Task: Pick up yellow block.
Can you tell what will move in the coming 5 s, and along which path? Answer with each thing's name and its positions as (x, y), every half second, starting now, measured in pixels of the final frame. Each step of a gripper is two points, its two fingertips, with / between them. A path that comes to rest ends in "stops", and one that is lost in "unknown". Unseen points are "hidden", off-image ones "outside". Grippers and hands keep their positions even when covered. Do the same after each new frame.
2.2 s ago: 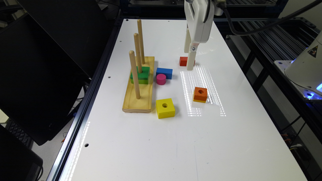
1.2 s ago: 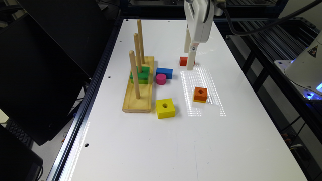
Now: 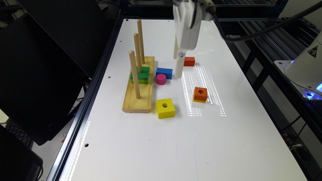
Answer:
white robot gripper: (178, 77)/(176, 58) (176, 81)/(174, 62) (175, 86)/(172, 65) (171, 90)/(169, 69) (166, 94)/(165, 72) (162, 99)/(160, 76) (160, 102)/(159, 79) (159, 106)/(159, 83) (159, 113)/(158, 90) (158, 115)/(158, 92) (159, 116)/(158, 93)

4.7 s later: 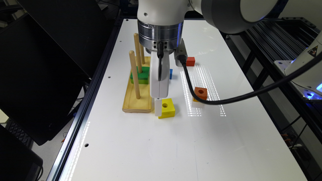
white robot gripper: (158, 115)/(157, 92) (159, 116)/(158, 93) (160, 116)/(159, 94) (162, 119)/(161, 97) (163, 123)/(162, 100) (163, 124)/(162, 102) (163, 122)/(162, 104) (163, 119)/(162, 106) stops

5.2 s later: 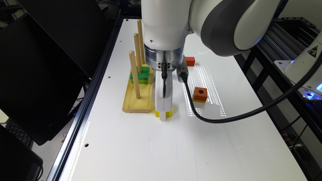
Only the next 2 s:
yellow block with hole: (164, 108) (163, 101) (164, 97) (164, 88) (165, 83)
white robot gripper: (163, 119)/(162, 106) (162, 113)/(161, 99) (162, 109)/(162, 95) (163, 100)/(162, 86) (163, 96)/(163, 81)

